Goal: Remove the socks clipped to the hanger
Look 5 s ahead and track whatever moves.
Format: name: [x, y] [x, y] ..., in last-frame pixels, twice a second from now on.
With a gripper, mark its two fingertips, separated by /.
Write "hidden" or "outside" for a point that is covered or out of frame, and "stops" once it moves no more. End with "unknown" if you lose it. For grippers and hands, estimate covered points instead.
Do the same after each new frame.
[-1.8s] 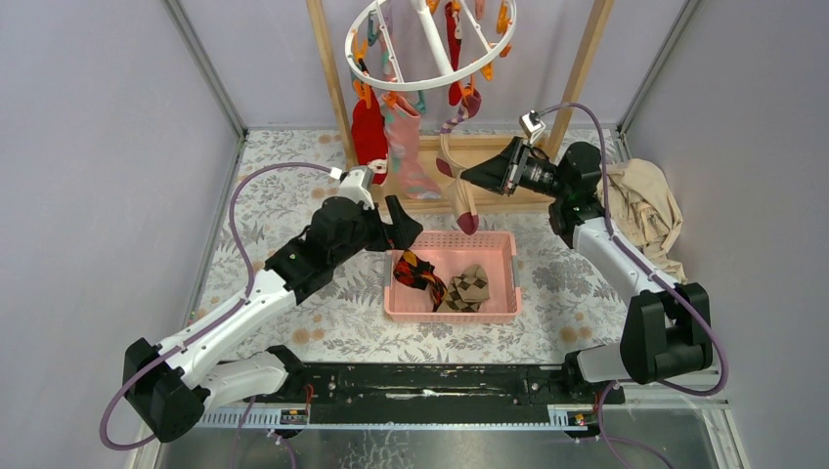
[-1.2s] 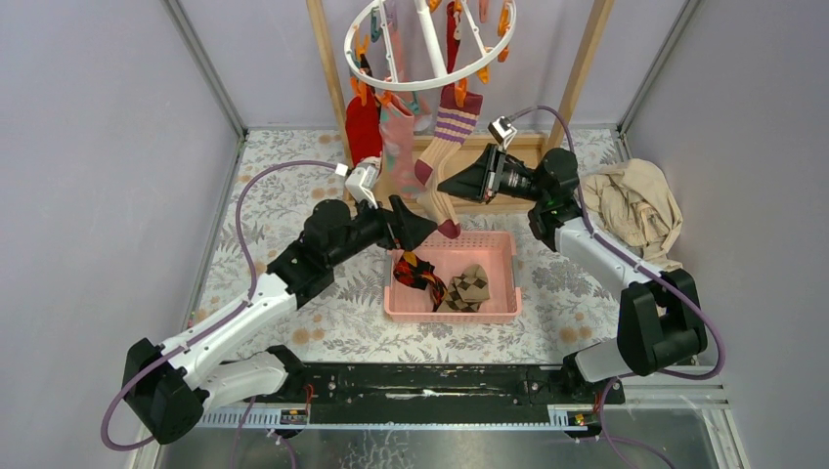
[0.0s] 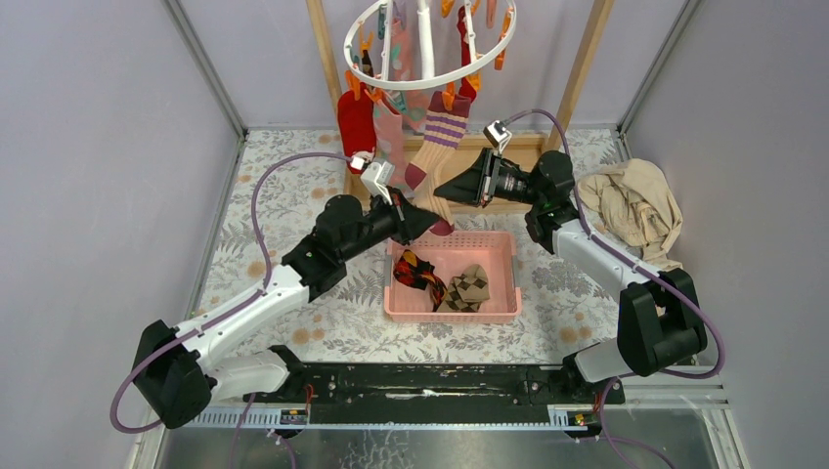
beige sock with purple stripes: [435, 158] [430, 159] [427, 159] [424, 165] [424, 168] [425, 170] [428, 170] [431, 170] [433, 168] [434, 171] [433, 191]
robot's right gripper: [434, 191]/[434, 192] [436, 188]/[446, 191] [451, 147]/[472, 139] [444, 113]/[463, 104] [425, 111]/[447, 94] [417, 103]/[438, 87] [417, 99]/[437, 85] [422, 93]/[430, 87] [422, 96]/[445, 84] [430, 86]/[455, 75] [436, 82]/[448, 76]

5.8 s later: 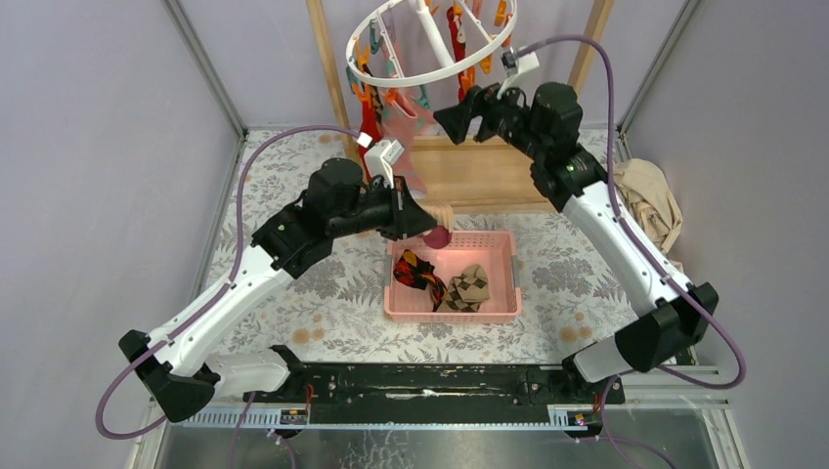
beige sock with purple stripes: [431, 224] [447, 249] [459, 276] stops
pink sock with green patches: [403, 148] [407, 148] [409, 148] [410, 148] [409, 148] [408, 148] [406, 148] [404, 148] [415, 152] [428, 156] [450, 156]
robot's left gripper: [439, 226]/[439, 226] [469, 252]/[470, 252] [484, 263]/[488, 264] [471, 255]/[494, 264] [428, 227]/[463, 237] [373, 234]/[411, 235] [372, 238]/[410, 238] [379, 240]/[417, 241] [378, 236]/[416, 238] [379, 235]/[417, 236] [405, 221]/[443, 223]
robot's right gripper: [435, 112]/[465, 101] [471, 149]/[507, 147] [485, 174]/[519, 175] [484, 181]/[518, 183] [463, 175]/[490, 175] [429, 165]/[451, 162] [409, 172]/[431, 166] [408, 181]/[411, 180] [414, 172]/[415, 172] [427, 183]/[427, 183] [470, 174]/[471, 174]

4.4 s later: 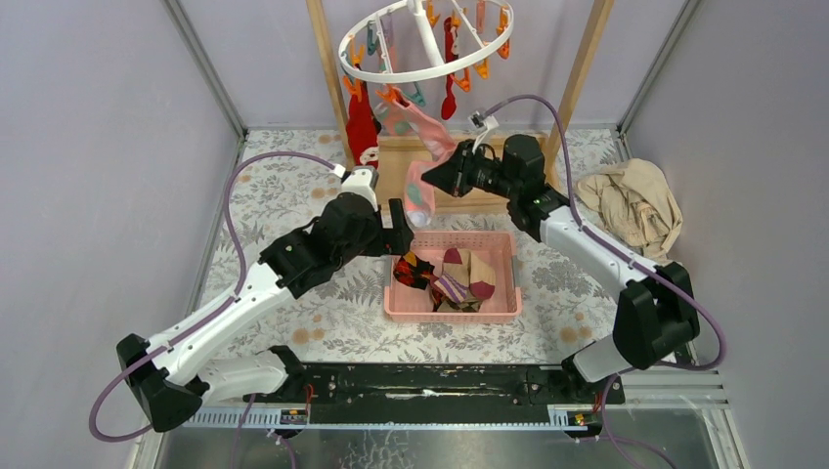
pink sock with green patches: [424, 155] [442, 158] [475, 150] [494, 136] [487, 142] [465, 161] [452, 170] [448, 169] [441, 169] [431, 180] [427, 188]
red Christmas sock: [363, 130] [369, 124] [378, 131] [387, 134] [391, 135] [392, 137] [385, 134] [368, 126] [363, 126] [375, 133] [378, 133]
robot's left gripper: [377, 235]/[415, 236] [399, 224]/[437, 225] [411, 223]/[450, 226] [412, 223]/[450, 226] [412, 223]/[451, 227] [403, 208]/[443, 212] [375, 183]/[417, 184] [361, 184]/[404, 184] [365, 192]/[405, 191] [354, 156]/[394, 150] [376, 130]/[414, 123]
robot's right gripper: [423, 176]/[423, 175] [448, 182]/[449, 182] [491, 164]/[492, 164] [519, 146]/[520, 146] [521, 124]/[522, 124] [502, 159]/[502, 160] [473, 170]/[473, 171] [467, 174]/[468, 174] [465, 179]/[466, 179] [439, 196]/[440, 196] [434, 196]/[434, 197]

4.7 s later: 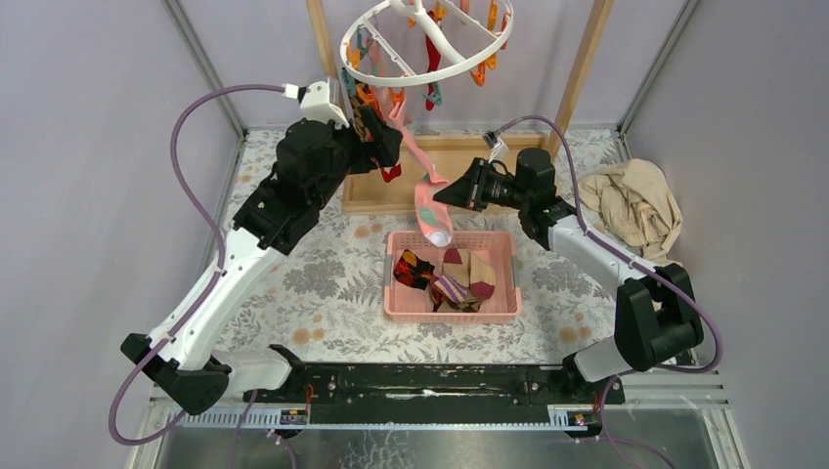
pink sock with green patches: [426, 187] [428, 188] [428, 189] [427, 189] [426, 188] [425, 188] [425, 188] [425, 188] [425, 188] [425, 196] [442, 222]
robot's left gripper: [361, 140]/[401, 133] [380, 125]/[417, 118] [372, 119]/[407, 114] [366, 114]/[400, 110] [372, 110]/[400, 106] [371, 104]/[397, 97] [369, 98]/[396, 91] [369, 92]/[396, 84] [373, 89]/[390, 84] [375, 82]/[387, 78] [374, 88]/[398, 82]

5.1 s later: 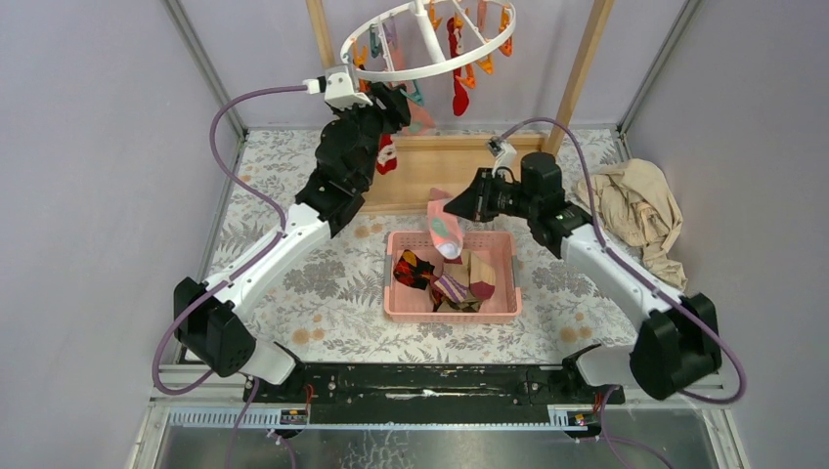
pink sock with green patches: [444, 225] [460, 248] [476, 271] [488, 286] stops
robot's left gripper: [375, 92]/[403, 85] [381, 117]/[420, 113] [376, 128]/[415, 128] [361, 149]/[399, 148] [349, 169]/[388, 164] [335, 176]/[374, 167] [332, 178]/[372, 169] [342, 172]/[382, 165] [349, 145]/[388, 140] [370, 131]/[376, 130] [383, 129]/[386, 129]
robot's right gripper: [445, 208]/[446, 208] [470, 231]/[470, 230] [485, 254]/[486, 253] [482, 275]/[483, 275] [479, 257]/[493, 257] [466, 270]/[479, 267] [459, 279]/[473, 277] [452, 237]/[474, 232] [452, 252]/[473, 247] [447, 247]/[467, 243] [425, 207]/[445, 201]

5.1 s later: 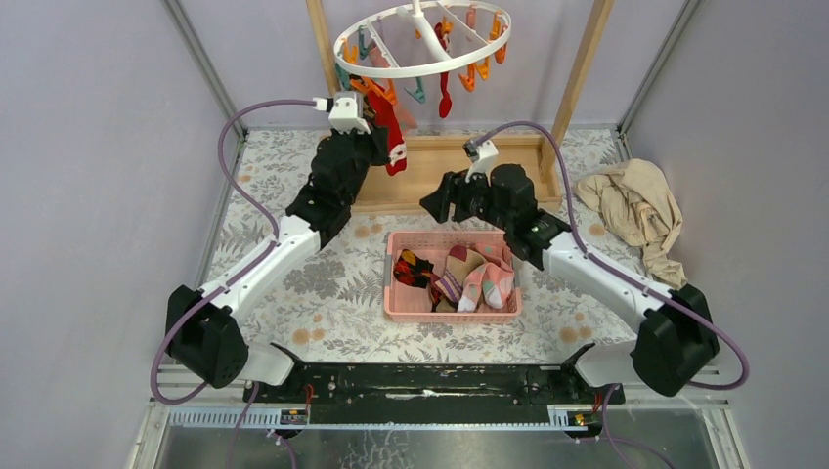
red Christmas sock: [389, 131] [395, 136] [391, 141] [394, 142] [394, 145] [396, 147] [398, 151] [398, 152] [398, 152] [398, 152] [423, 186]
robot's left gripper: [385, 128]/[388, 128] [393, 134]/[397, 134] [398, 142]/[401, 142] [399, 144]/[404, 144] [378, 139]/[408, 138] [367, 120]/[395, 117] [378, 112]/[399, 108] [376, 95]/[399, 88] [377, 92]/[398, 86] [381, 85]/[390, 82] [381, 83]/[389, 81]
robot's right gripper: [421, 200]/[441, 193] [397, 181]/[418, 170] [383, 164]/[404, 151] [390, 158]/[391, 157] [392, 163]/[392, 163] [394, 163]/[394, 163] [395, 167]/[395, 167] [395, 167]/[395, 167] [395, 167]/[395, 167] [396, 168]/[396, 168] [414, 189]/[414, 189]

